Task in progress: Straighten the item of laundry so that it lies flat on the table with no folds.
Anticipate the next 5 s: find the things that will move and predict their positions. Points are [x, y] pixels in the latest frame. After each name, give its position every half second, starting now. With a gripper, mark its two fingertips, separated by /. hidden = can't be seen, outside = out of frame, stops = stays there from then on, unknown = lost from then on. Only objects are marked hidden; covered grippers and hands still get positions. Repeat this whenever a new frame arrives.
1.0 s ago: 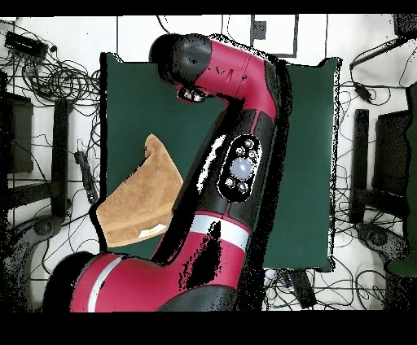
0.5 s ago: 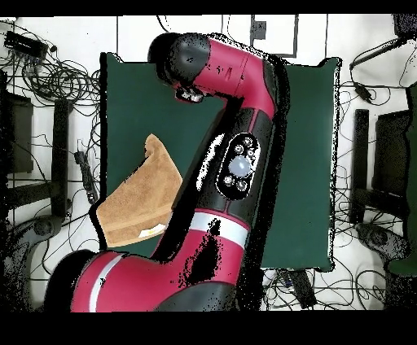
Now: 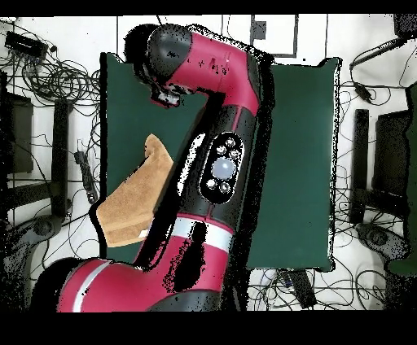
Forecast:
gripper: [179, 89]/[174, 103] [164, 87]/[159, 102] [204, 83]/[200, 100] [209, 74]/[204, 90] [197, 84]/[192, 99] [226, 118]/[219, 132] [229, 133]/[222, 147] [217, 129]/[209, 144] [219, 124]/[212, 138] [218, 123]/[210, 137] [234, 114]/[231, 129]

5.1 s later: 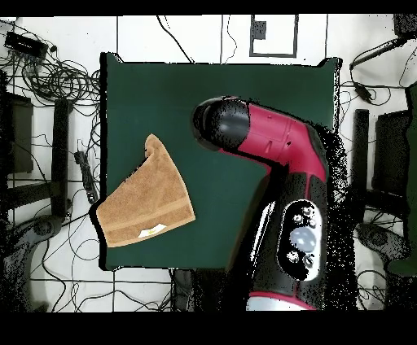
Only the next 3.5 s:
gripper: [238, 111]/[236, 127] [242, 107]/[249, 120] [219, 107]/[227, 120] [171, 102]/[182, 115] [170, 112]/[179, 126] [184, 132]/[192, 145] [182, 155]/[190, 168] [190, 166]/[198, 180]

